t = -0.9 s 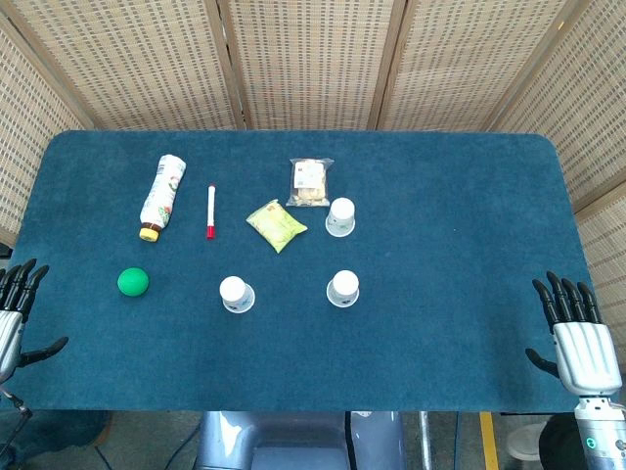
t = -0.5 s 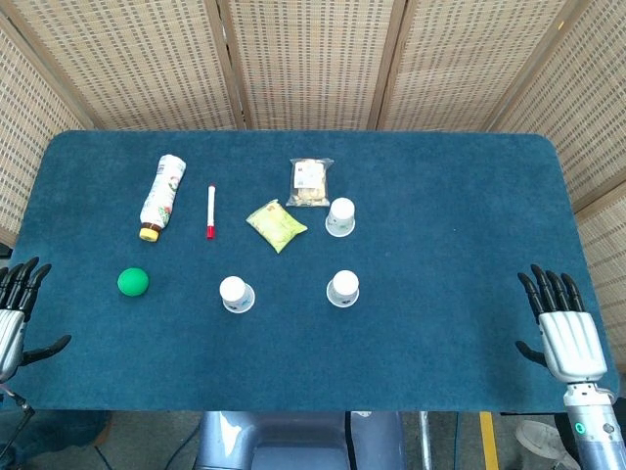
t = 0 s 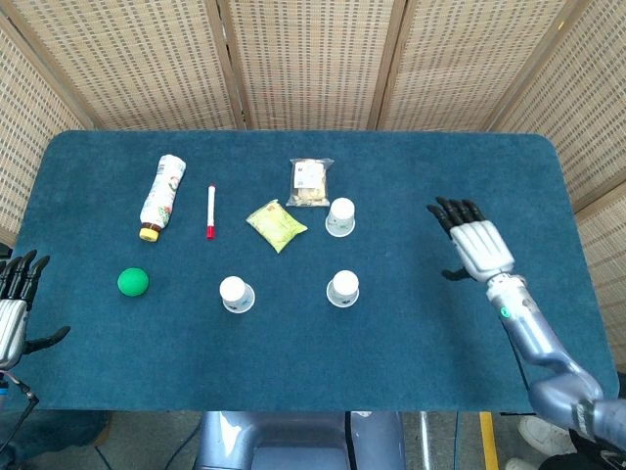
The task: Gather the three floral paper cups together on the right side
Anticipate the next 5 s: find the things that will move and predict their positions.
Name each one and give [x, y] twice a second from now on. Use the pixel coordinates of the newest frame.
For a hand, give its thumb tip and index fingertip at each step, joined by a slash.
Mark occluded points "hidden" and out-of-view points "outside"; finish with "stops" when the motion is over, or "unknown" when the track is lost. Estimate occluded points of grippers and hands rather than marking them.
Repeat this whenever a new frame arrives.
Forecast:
white floral paper cup: [340, 217] [340, 217] [338, 218] [333, 212] [369, 246] [395, 277] [388, 284] stops
left robot hand: [68, 328]/[48, 257] [66, 320]/[44, 250] [62, 316]/[39, 247] [65, 318]/[43, 248] [74, 325]/[55, 254] [77, 329]/[61, 258] [76, 329]/[60, 258] [75, 329]/[60, 258] [80, 327]/[66, 257] [124, 315]/[127, 247] [203, 306]/[226, 254]
right robot hand: [443, 273]/[428, 207] [378, 239]/[361, 177] [349, 233]/[341, 190] [334, 224]/[329, 190] [372, 259]/[361, 222] [398, 291]/[382, 254] [391, 297]/[374, 262] [389, 304]/[362, 253] [428, 294]/[403, 230] [488, 319]/[479, 254] [502, 338]/[496, 272]

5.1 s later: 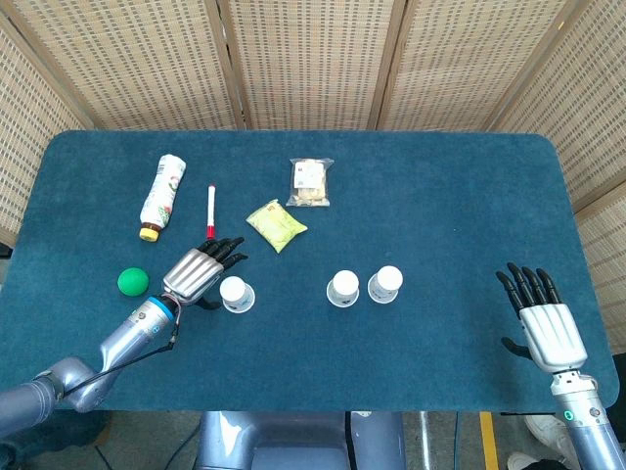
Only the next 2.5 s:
white floral paper cup: [237, 295] [237, 294] [289, 277] [358, 276] [369, 277] [373, 275]
left robot hand: [219, 305]/[246, 257] [222, 303]/[244, 266] [272, 287]/[297, 250] [342, 284]/[373, 250] [355, 283]/[388, 245] [359, 280]/[407, 222]
right robot hand: [503, 340]/[497, 273] [502, 339]/[497, 272] [505, 337]/[501, 270] [510, 333]/[510, 266] stops

